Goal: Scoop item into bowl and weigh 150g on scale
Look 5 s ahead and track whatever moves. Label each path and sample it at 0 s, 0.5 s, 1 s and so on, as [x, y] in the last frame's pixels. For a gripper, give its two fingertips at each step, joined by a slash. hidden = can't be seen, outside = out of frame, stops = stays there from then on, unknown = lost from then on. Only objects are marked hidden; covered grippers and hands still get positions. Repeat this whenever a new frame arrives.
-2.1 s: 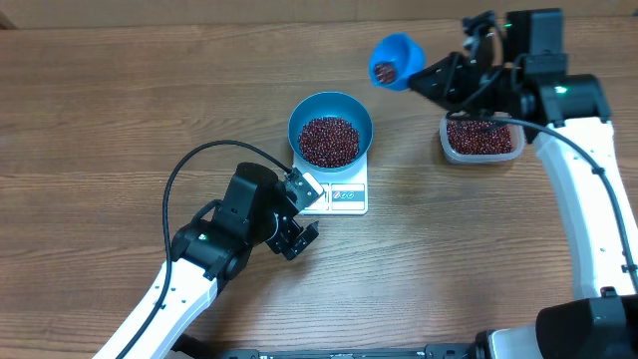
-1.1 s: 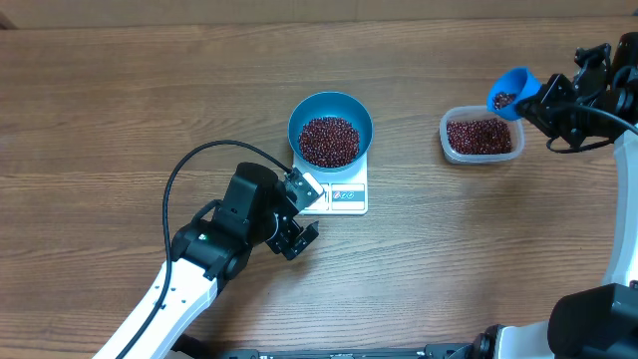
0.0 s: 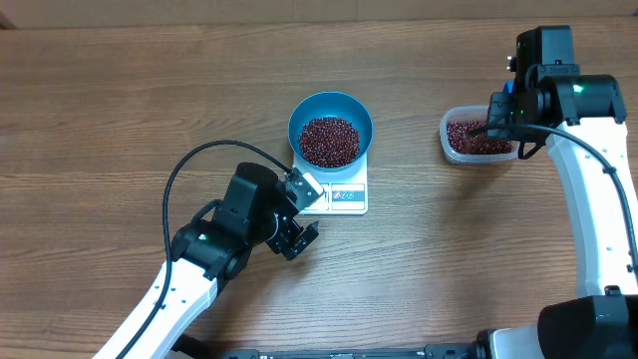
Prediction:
blue plastic scoop: [513, 103] hidden hidden hidden hidden [474, 132] [465, 140] stops
robot's right gripper: [510, 125]/[510, 125] [522, 121]/[522, 121] [528, 117]/[528, 117] [510, 111]/[510, 111] [490, 119]/[490, 119] [471, 121]/[476, 128] [462, 116]/[483, 141] [460, 116]/[498, 148] [467, 141]/[520, 157] [468, 136]/[522, 150] [468, 136]/[522, 150]

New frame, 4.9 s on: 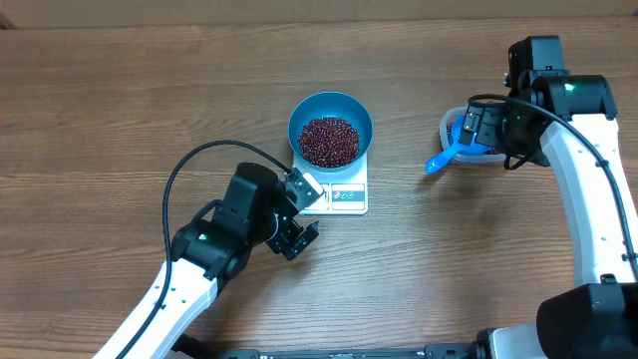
robot's left gripper: [281, 187]/[314, 225] [281, 187]/[314, 225] [281, 187]/[314, 225] [280, 188]/[313, 227] [272, 191]/[308, 232] [259, 190]/[304, 224] [189, 186]/[249, 203] [154, 198]/[213, 198] [152, 216]/[204, 207] stops

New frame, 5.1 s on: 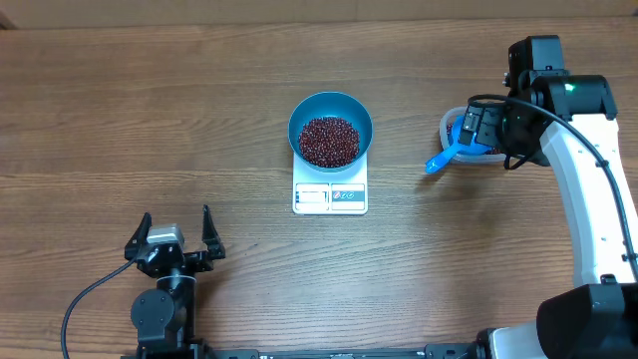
robot's right gripper: [468, 136]/[522, 150] [468, 136]/[522, 150] [468, 136]/[522, 150] [468, 136]/[522, 150] [469, 70]/[520, 86] [481, 46]/[533, 61] [480, 129]/[533, 137] [475, 181]/[526, 187] [471, 196]/[522, 201] [468, 197]/[521, 200] [457, 202]/[513, 196]

